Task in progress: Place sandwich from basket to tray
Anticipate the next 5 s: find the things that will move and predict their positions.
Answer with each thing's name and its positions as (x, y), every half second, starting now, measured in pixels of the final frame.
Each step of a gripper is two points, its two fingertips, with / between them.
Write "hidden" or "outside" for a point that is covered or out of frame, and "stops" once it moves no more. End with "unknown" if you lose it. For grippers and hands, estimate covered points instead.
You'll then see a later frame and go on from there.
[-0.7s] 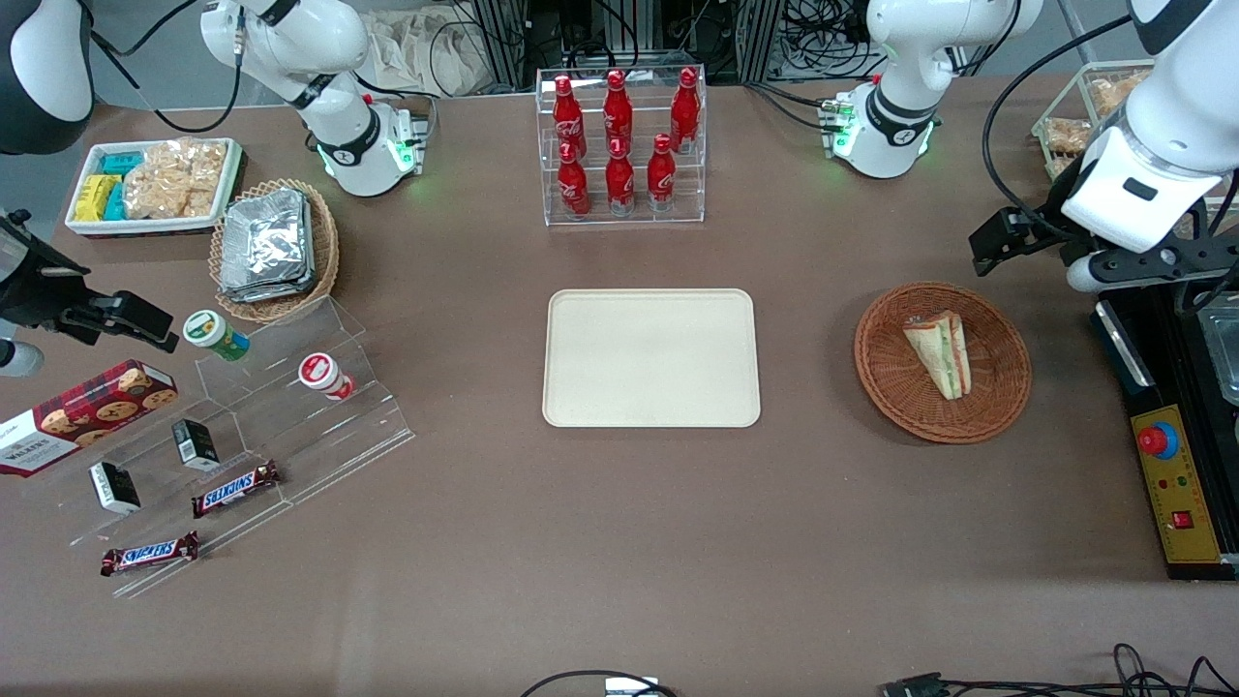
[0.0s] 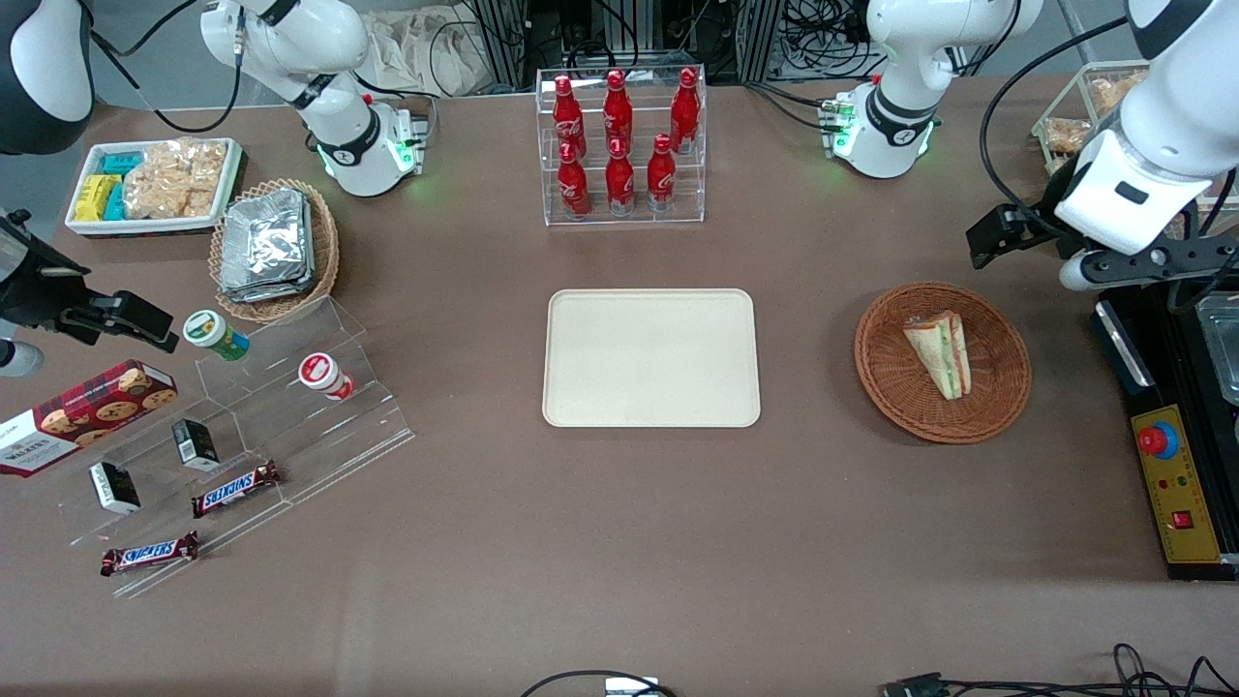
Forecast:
wrapped triangular sandwich: (939, 354) (939, 354) (939, 354) (939, 354) (939, 355) (939, 356) (997, 310) (1049, 265) (910, 272) (808, 312) (731, 359)
gripper: (976, 264)/(1054, 253) (976, 295)/(1042, 280) (960, 311)/(1013, 292) (940, 348)/(986, 329) (919, 350)/(962, 333) (924, 348)/(947, 340) (962, 321)/(973, 317) (1049, 247)/(1062, 244) (905, 243)/(918, 242) (764, 269)/(775, 267) (719, 324)/(729, 323)

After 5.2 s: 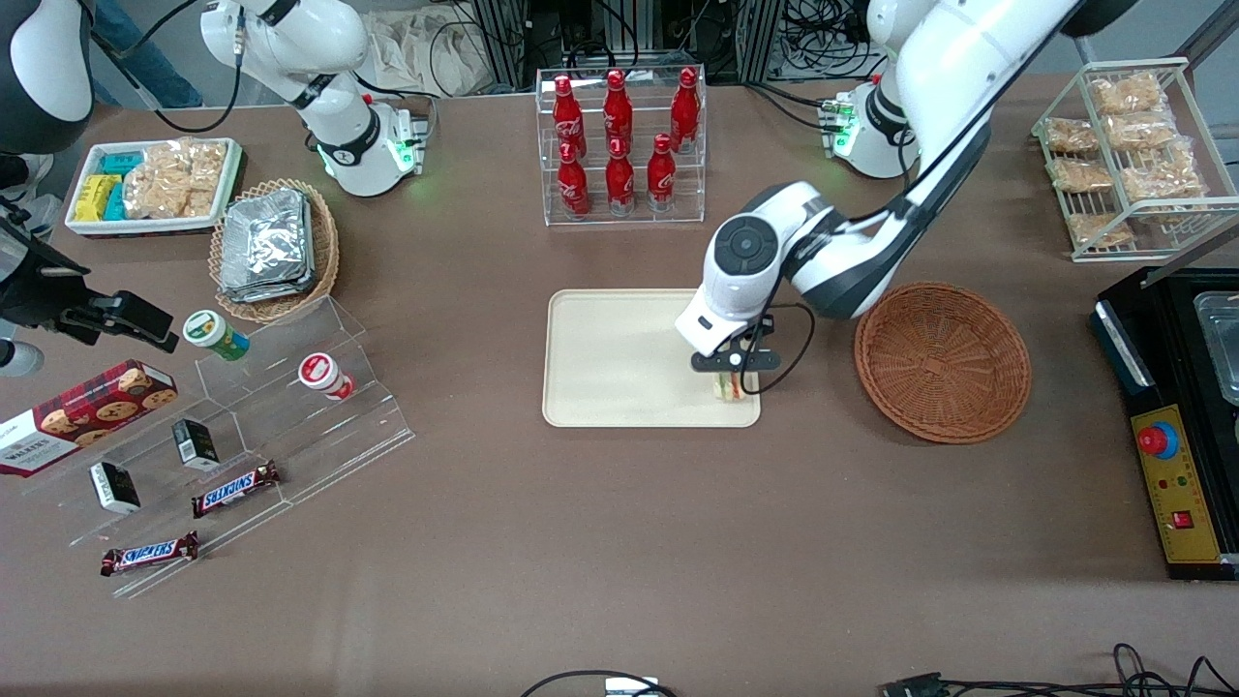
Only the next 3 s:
gripper: (720, 340)/(729, 340) (717, 358)/(726, 358) (709, 359)/(736, 358) (704, 360)/(756, 354) (764, 331)/(828, 320) (980, 297)/(1053, 287) unknown

